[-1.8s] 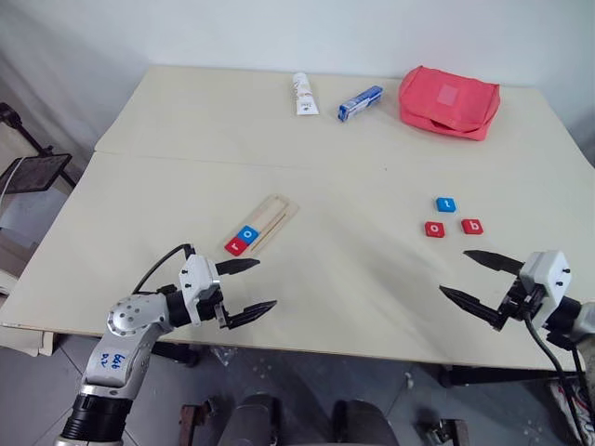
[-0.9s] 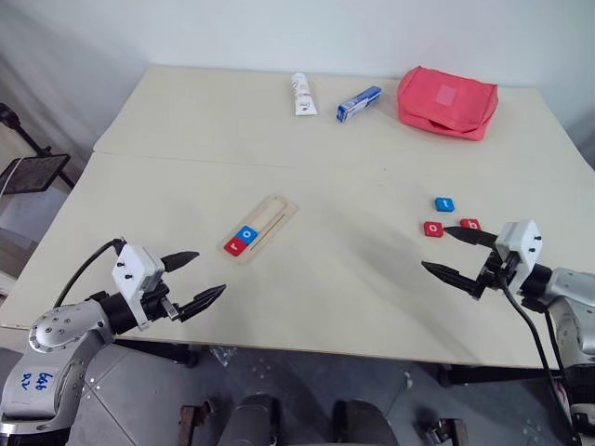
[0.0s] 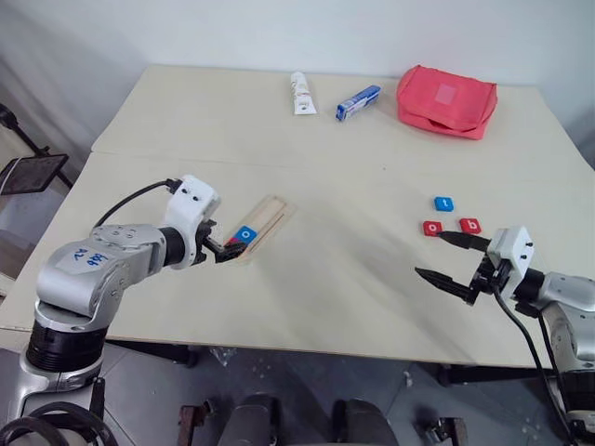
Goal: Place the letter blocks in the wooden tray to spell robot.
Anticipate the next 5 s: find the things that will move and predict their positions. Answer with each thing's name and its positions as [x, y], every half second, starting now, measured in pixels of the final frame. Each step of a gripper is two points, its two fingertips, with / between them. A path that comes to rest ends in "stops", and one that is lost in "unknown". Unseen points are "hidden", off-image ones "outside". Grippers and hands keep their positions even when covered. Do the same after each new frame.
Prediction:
wooden tray: [259, 229] [259, 229] [259, 229] [259, 229] [260, 228] [279, 219] [337, 247] [372, 272] [376, 278] stops
red letter r block: [235, 246] [235, 246] [236, 246] [237, 246] [237, 244] [252, 233] [301, 251] [334, 267] stops
blue letter o block: [247, 234] [247, 234] [247, 234] [247, 234] [248, 234] [266, 224] [319, 247] [353, 268] stops
left gripper: [217, 223]/[248, 243] [218, 232]/[248, 251] [223, 233]/[251, 252] [228, 233]/[254, 252] [233, 233]/[257, 252] [248, 221]/[268, 246] [301, 238]/[313, 269] [337, 252]/[342, 288] [348, 221]/[355, 262] [318, 205]/[324, 252] [288, 228]/[290, 275]
right gripper: [435, 233]/[415, 269] [437, 234]/[416, 269] [437, 233]/[415, 268] [438, 232]/[415, 267] [438, 230]/[415, 265] [440, 230]/[416, 263] [467, 241]/[441, 275] [486, 254]/[458, 288] [498, 250]/[464, 280] [495, 238]/[457, 259] [497, 241]/[456, 255]

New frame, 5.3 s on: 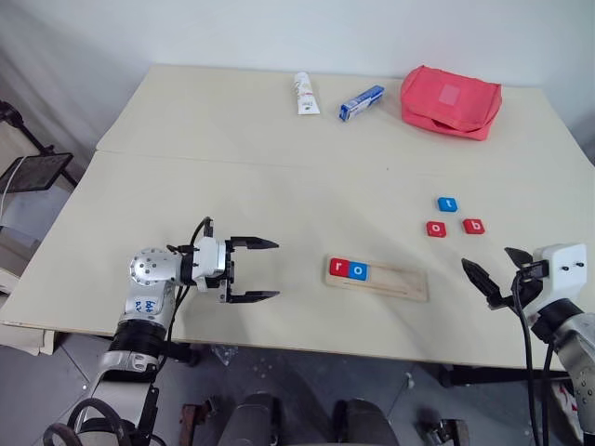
red letter b block: [472, 226] [472, 226] [470, 225] [467, 223] [469, 224] [470, 240] [463, 269] [459, 272] stops
left gripper: [280, 245]/[280, 293] [284, 246]/[284, 294] [284, 250]/[284, 298] [284, 255]/[284, 304] [284, 250]/[287, 299] [286, 247]/[288, 295] [290, 245]/[290, 293] [290, 246]/[290, 293] [290, 247]/[290, 295] [287, 250]/[289, 299] [284, 254]/[287, 303]
right gripper: [504, 248]/[462, 258] [506, 253]/[463, 263] [498, 238]/[458, 247] [489, 219]/[452, 227] [479, 224]/[459, 225] [481, 241]/[459, 242] [475, 272]/[452, 270] [480, 267]/[455, 283] [479, 258]/[459, 294] [467, 262]/[457, 289] [455, 265]/[455, 284]

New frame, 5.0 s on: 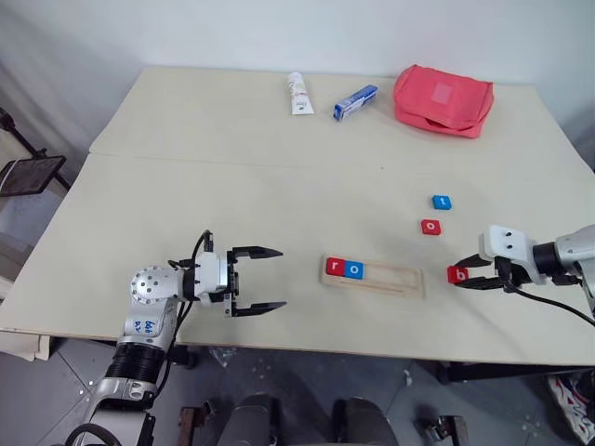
red letter b block: [457, 274] [424, 261] [383, 271] [376, 271] [375, 273] stops
right gripper: [455, 265]/[455, 284] [423, 251]/[419, 272] [381, 260]/[378, 282] [375, 259]/[372, 283] [387, 250]/[379, 288] [443, 239]/[420, 269] [487, 246]/[453, 266] [482, 236]/[446, 254] [459, 221]/[424, 231] [449, 226]/[417, 229] [448, 235]/[427, 235]

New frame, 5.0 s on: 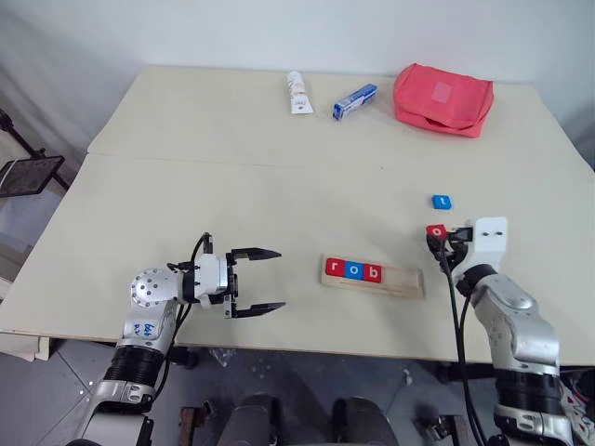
red letter o block: [436, 232] [454, 275] [452, 281] [452, 281] [449, 279] [427, 271] [391, 272] [393, 274] stops
right gripper: [448, 235]/[427, 235] [467, 278]/[443, 276] [469, 277]/[431, 281] [465, 260]/[448, 292] [449, 268]/[444, 292] [427, 261]/[424, 282] [390, 262]/[389, 283] [392, 264]/[390, 285] [397, 258]/[393, 286] [425, 236]/[407, 264] [453, 213]/[422, 234]

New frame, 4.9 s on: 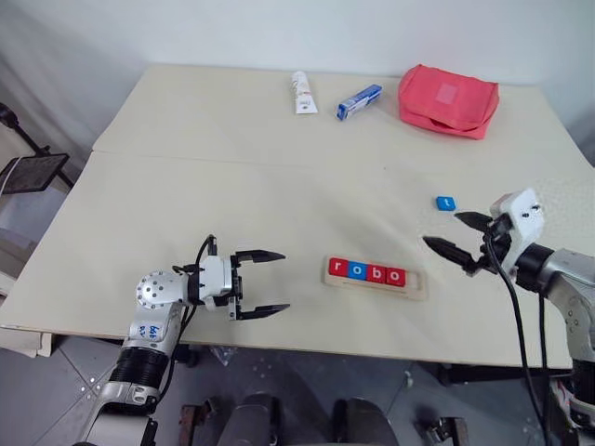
blue letter t block: [445, 203] [440, 202] [435, 200] [440, 217] [448, 246] [456, 271] [451, 274] [450, 275] [450, 277] [441, 278] [427, 275]
left gripper: [285, 256]/[290, 305] [283, 258]/[288, 306] [280, 259]/[285, 307] [278, 259]/[282, 308] [275, 260]/[277, 309] [271, 261]/[272, 309] [273, 262]/[274, 311] [276, 263]/[277, 312] stops
right gripper: [454, 215]/[422, 237] [450, 207]/[421, 220] [446, 200]/[420, 204] [450, 217]/[427, 218] [460, 247]/[436, 247] [468, 272]/[443, 271] [467, 274]/[433, 288] [461, 270]/[434, 296] [454, 265]/[440, 291] [442, 269]/[434, 287] [425, 265]/[421, 285]

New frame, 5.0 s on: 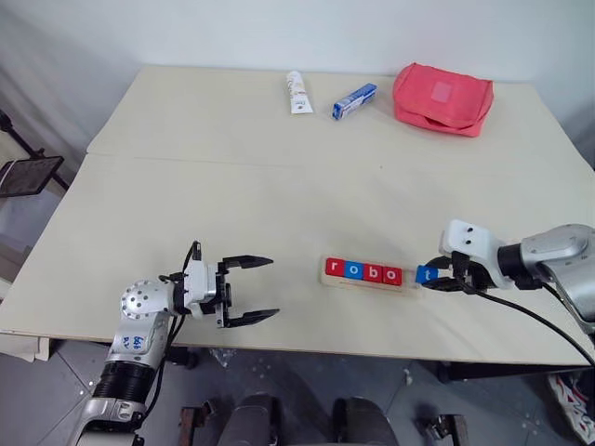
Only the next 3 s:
blue letter t block: [427, 275] [418, 275] [413, 276] [409, 278] [409, 278] stops
right gripper: [425, 265]/[421, 285] [414, 265]/[410, 289] [407, 265]/[403, 295] [400, 265]/[395, 301] [418, 251]/[414, 263] [413, 268]/[414, 271] [412, 270]/[412, 273]

